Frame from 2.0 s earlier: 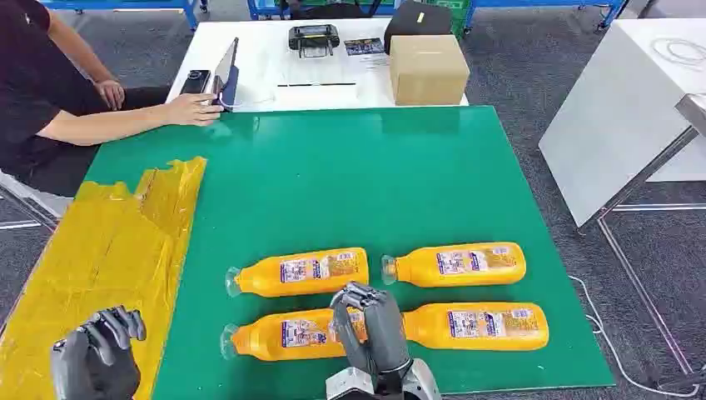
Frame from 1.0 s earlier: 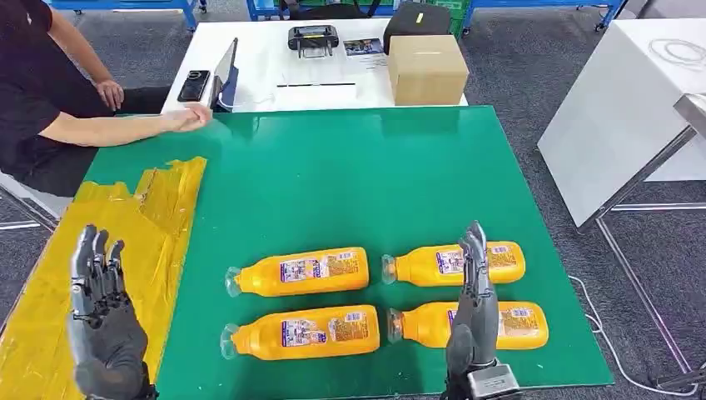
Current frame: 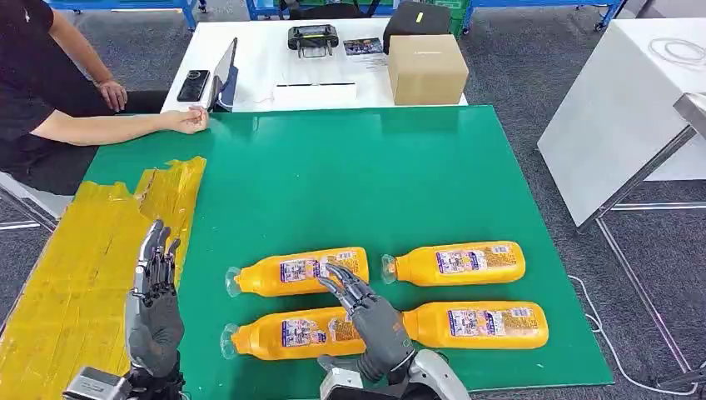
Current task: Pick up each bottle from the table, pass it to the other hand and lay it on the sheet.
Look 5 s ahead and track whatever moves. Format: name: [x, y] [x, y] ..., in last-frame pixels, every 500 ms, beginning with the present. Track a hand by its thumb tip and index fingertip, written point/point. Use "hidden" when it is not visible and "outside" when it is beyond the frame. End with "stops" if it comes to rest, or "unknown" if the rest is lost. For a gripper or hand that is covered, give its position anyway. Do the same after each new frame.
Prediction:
orange detergent bottle: [306, 334] [306, 334] [306, 331] [315, 337] [319, 329] [305, 314] [278, 302] [279, 285] [262, 286] [247, 291] [212, 317]
left robot hand: [132, 295]/[159, 220] [139, 292]/[164, 221] [138, 292]/[163, 220] [137, 284]/[161, 215] [90, 297]/[104, 223] [8, 328]/[5, 269] [41, 347]/[30, 298] [143, 316]/[106, 258] [186, 334]/[162, 266] [194, 346]/[171, 279] [201, 344]/[175, 271]
right robot hand: [320, 360]/[319, 278] [322, 367]/[312, 294] [331, 365]/[311, 302] [351, 355]/[339, 306] [360, 354]/[349, 302] [352, 352]/[340, 294] [326, 350]/[320, 288] [318, 341]/[327, 274] [308, 345]/[316, 274] [299, 348]/[303, 276] [276, 365]/[269, 293]

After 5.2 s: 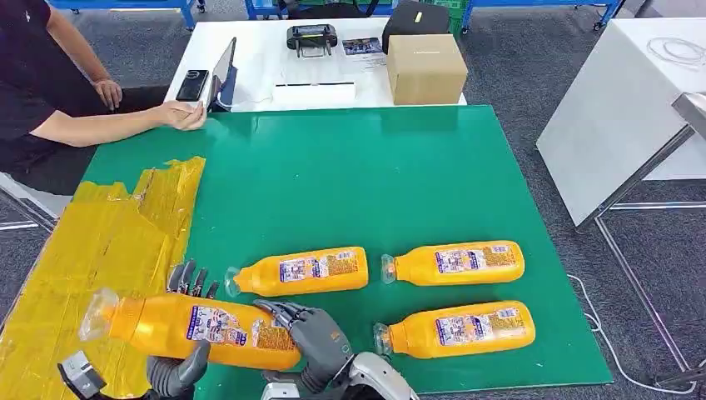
orange detergent bottle: [196, 329] [185, 326] [173, 323] [135, 320] [94, 316] [129, 324] [157, 315] [169, 300] [168, 302] [147, 302] [95, 295]
left robot hand: [204, 343]/[178, 265] [202, 337]/[164, 272] [199, 331]/[150, 279] [175, 319]/[109, 285] [128, 333]/[95, 279] [150, 353]/[155, 287] [173, 343]/[189, 283] [179, 339]/[197, 276] [172, 343]/[189, 276] [155, 324]/[186, 259] [130, 306]/[173, 240]
right robot hand: [265, 373]/[254, 302] [269, 372]/[266, 294] [274, 370]/[278, 286] [282, 368]/[294, 279] [303, 367]/[312, 280] [309, 346]/[319, 263] [316, 302]/[321, 230] [326, 269]/[320, 207] [329, 273]/[317, 211] [327, 286]/[313, 229] [323, 289]/[313, 238]
person's right hand: [193, 106]/[203, 106] [191, 106]/[200, 108] [189, 105]/[197, 110] [187, 105]/[195, 112] [185, 106]/[193, 113] [185, 105]/[193, 111] [192, 103]/[199, 107] [197, 103]/[204, 105] [165, 128]/[174, 133] [102, 177]/[113, 189] [57, 210]/[67, 226]

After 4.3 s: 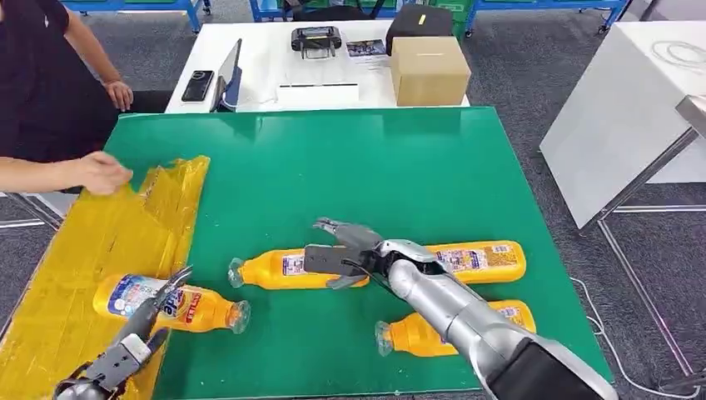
orange detergent bottle: [168, 305] [116, 298] [64, 291] [29, 238] [41, 134] [138, 106] [198, 90] [202, 90] stops
orange detergent bottle: [303, 270] [300, 270] [296, 271] [291, 259] [283, 232] [262, 234] [239, 248] [215, 279] [190, 310] [189, 320] [192, 322]
left robot hand: [165, 331]/[191, 266] [140, 314]/[178, 248] [115, 296]/[165, 229] [100, 287]/[148, 222] [109, 292]/[133, 232] [160, 307]/[155, 242] [191, 318]/[169, 249] [194, 324]/[171, 250] [197, 329]/[173, 251] [205, 337]/[178, 275] [210, 343]/[182, 282]
right robot hand: [329, 285]/[313, 225] [324, 288]/[313, 234] [320, 290]/[313, 243] [315, 290]/[315, 242] [305, 286]/[316, 230] [284, 292]/[298, 228] [266, 305]/[277, 238] [253, 328]/[251, 265] [240, 351]/[226, 292] [240, 358]/[221, 298] [244, 360]/[226, 298]
person's right hand: [119, 164]/[131, 175] [75, 197]/[85, 212] [31, 230]/[39, 249] [14, 214]/[30, 234] [51, 138]/[84, 158] [142, 123]/[162, 142] [193, 111]/[204, 128] [184, 104]/[193, 115] [175, 96]/[182, 103] [176, 91]/[182, 98] [176, 90]/[183, 96]
person's left hand: [115, 105]/[127, 109] [112, 108]/[124, 112] [109, 110]/[122, 114] [106, 109]/[120, 113] [105, 103]/[118, 107] [104, 95]/[118, 98] [104, 92]/[118, 95] [104, 97]/[117, 99] [105, 101]/[117, 104] stops

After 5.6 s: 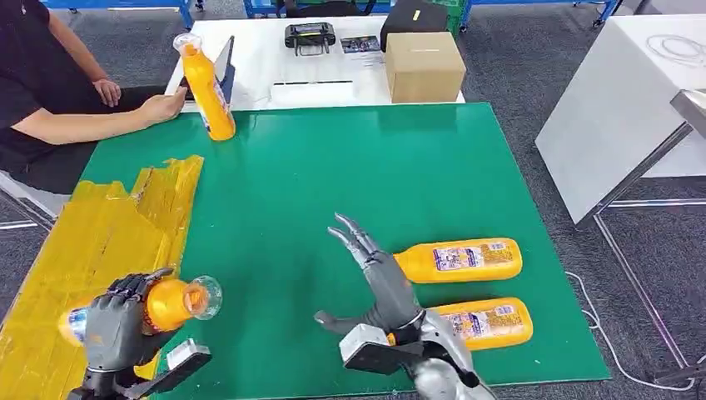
orange detergent bottle: [206, 91] [209, 92] [211, 94] [214, 96] [210, 93] [210, 93] [210, 93] [210, 93] [202, 100] stops
orange detergent bottle: [139, 312] [138, 308] [138, 304] [137, 301] [139, 324] [140, 322] [88, 301] hidden [1, 135] [67, 122] [157, 103]
orange detergent bottle: [457, 327] [457, 328] [458, 329] [459, 329] [459, 329] [459, 329] [459, 329] [459, 329] [430, 317] [401, 305] [378, 294]
orange detergent bottle: [453, 261] [455, 262] [456, 263] [457, 264] [457, 264] [457, 264] [457, 264] [457, 264] [445, 257] [437, 252] [438, 252]
left robot hand: [168, 335]/[171, 270] [167, 338]/[166, 274] [166, 341]/[161, 278] [165, 345]/[156, 282] [39, 343]/[79, 263] [11, 346]/[68, 251] [15, 336]/[73, 239] [27, 322]/[84, 229] [42, 305]/[99, 217] [45, 290]/[101, 203] [58, 285]/[104, 197]
right robot hand: [316, 316]/[329, 229] [350, 334]/[356, 247] [385, 351]/[383, 266] [420, 369]/[410, 284] [510, 370]/[478, 307] [508, 366]/[486, 292] [503, 356]/[487, 288] [503, 357]/[489, 299] [467, 343]/[455, 290] [435, 331]/[423, 279] [415, 325]/[404, 273]
person's right hand: [179, 91]/[185, 92] [176, 93]/[183, 94] [174, 95]/[182, 97] [171, 97]/[180, 99] [84, 201]/[90, 214] [62, 280]/[46, 310] [45, 273]/[25, 320] outside [11, 152]/[7, 164] [75, 145]/[78, 157] [163, 134]/[175, 147]
person's left hand: [105, 103]/[117, 106] [108, 105]/[120, 108] [111, 106]/[124, 110] [115, 108]/[127, 112] [109, 106]/[122, 109] [110, 108]/[123, 112] [109, 107]/[123, 112] [108, 105]/[121, 109] [99, 112]/[111, 116] stops

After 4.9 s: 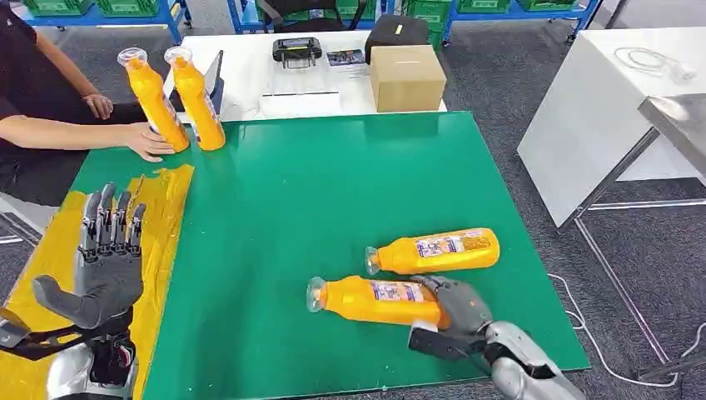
orange detergent bottle: [196, 102] [200, 96] [203, 91] [203, 91] [203, 91] [203, 91] [203, 91] [203, 91] [204, 91] [207, 92] [211, 92]
orange detergent bottle: [156, 104] [163, 98] [170, 93] [170, 93] [170, 93] [170, 93] [170, 93] [170, 93] [171, 93] [175, 94] [178, 95]
orange detergent bottle: [386, 302] [347, 265] [308, 239] [265, 258] [236, 285] [231, 302] [233, 305] [207, 293] [160, 279] [155, 282] [150, 284]
orange detergent bottle: [437, 252] [443, 254] [448, 255] stops
left robot hand: [40, 283]/[94, 194] [133, 293]/[145, 209] [213, 303]/[189, 222] [234, 310]/[208, 224] [257, 325]/[233, 242] [268, 338]/[246, 272] [268, 342]/[244, 282] [225, 328]/[210, 271] [159, 307]/[157, 257] [155, 311]/[152, 255] [151, 314]/[147, 253]
right robot hand: [425, 329]/[411, 278] [375, 308]/[377, 251] [330, 295]/[341, 233] [302, 310]/[304, 249] [278, 328]/[272, 273] [271, 340]/[266, 291] [271, 344]/[265, 290] [315, 327]/[308, 262] [386, 297]/[392, 223] [401, 288]/[406, 213] [416, 280]/[420, 203]
person's right hand: [161, 135]/[173, 148] [168, 130]/[180, 143] [172, 125]/[183, 138] [162, 122]/[170, 133] [157, 120]/[164, 130] [158, 120]/[165, 129] [158, 119]/[165, 129] [158, 119]/[165, 129] [159, 120]/[167, 129] [162, 120]/[169, 130] [165, 121]/[172, 130]
person's left hand: [94, 114]/[107, 118] [97, 108]/[111, 111] [100, 103]/[113, 106] [98, 102]/[111, 105] [98, 102]/[111, 105] [98, 101]/[111, 104] [98, 101]/[112, 104] [98, 101]/[112, 104] [102, 101]/[115, 105] [106, 103]/[120, 106] [111, 105]/[124, 108]

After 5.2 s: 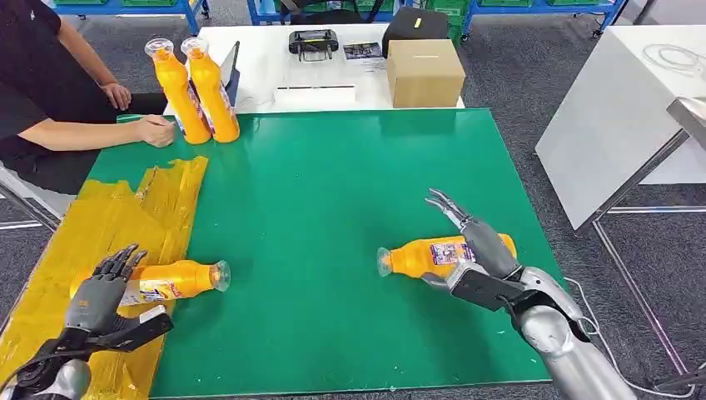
orange detergent bottle: [148, 285] [146, 295] [144, 305] [144, 311] [146, 312] [130, 309] [92, 238] [55, 167] [45, 106] [131, 90] [140, 88]
orange detergent bottle: [451, 255] [451, 255] [451, 255] [451, 255] [451, 255] [451, 255] [450, 254] [449, 254] [432, 248] [353, 231] [289, 233]
left robot hand: [149, 315]/[146, 252] [140, 303]/[138, 241] [131, 292]/[130, 231] [120, 279]/[130, 220] [106, 265]/[141, 208] [99, 274]/[141, 193] [103, 266]/[145, 189] [106, 257]/[148, 185] [112, 254]/[153, 186] [142, 267]/[167, 204] [212, 275]/[202, 206]
right robot hand: [422, 276]/[426, 199] [438, 280]/[435, 212] [454, 285]/[444, 224] [469, 287]/[457, 230] [483, 285]/[478, 223] [480, 282]/[469, 222] [470, 279]/[462, 224] [460, 275]/[455, 227] [435, 270]/[433, 225] [352, 259]/[355, 209] [296, 264]/[298, 209]
person's right hand: [167, 122]/[173, 130] [159, 122]/[166, 130] [152, 122]/[160, 130] [133, 163]/[131, 176] [97, 265]/[71, 294] [90, 278]/[75, 309] [75, 227]/[70, 251] [59, 175]/[66, 193] [66, 131]/[81, 144] [143, 120]/[157, 131] [143, 119]/[159, 131]

